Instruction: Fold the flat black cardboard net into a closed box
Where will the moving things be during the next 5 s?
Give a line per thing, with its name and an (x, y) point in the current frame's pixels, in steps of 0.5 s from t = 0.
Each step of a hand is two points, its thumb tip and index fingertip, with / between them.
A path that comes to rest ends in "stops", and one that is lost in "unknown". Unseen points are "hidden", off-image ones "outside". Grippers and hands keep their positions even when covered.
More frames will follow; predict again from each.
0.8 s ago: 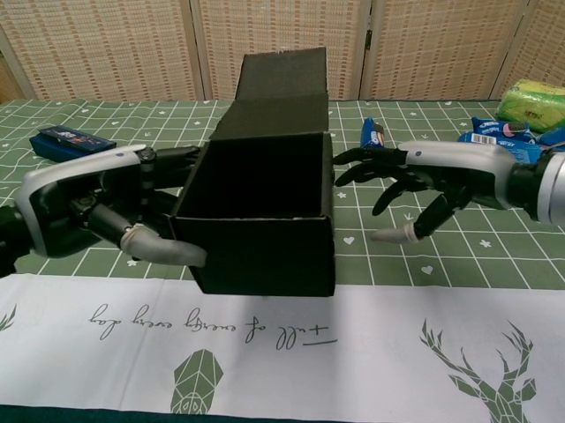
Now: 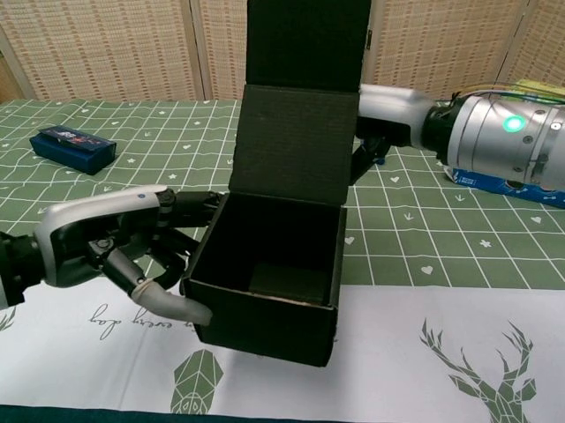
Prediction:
black cardboard box: (277, 236) (277, 251) (270, 254) (271, 235) (259, 237) (258, 235) (255, 234) (248, 230) (250, 235) (251, 234) (255, 232)
left robot hand: (209, 317)/(225, 199) (222, 314)/(235, 212) (216, 286)/(226, 204) (226, 264)/(220, 191) (216, 271)/(209, 194) (178, 283)/(196, 193) (140, 280)/(165, 186) (127, 283)/(156, 187) (129, 289)/(159, 193) (123, 283)/(155, 187) (82, 248)/(107, 145)
right robot hand: (325, 192)/(278, 110) (284, 162)/(231, 66) (260, 200)/(215, 110) (266, 214)/(216, 135) (263, 230)/(218, 164) (269, 238)/(218, 174) (285, 245)/(230, 190) (276, 238)/(230, 192) (278, 241)/(247, 208) (277, 226)/(256, 208) (372, 186)/(336, 148)

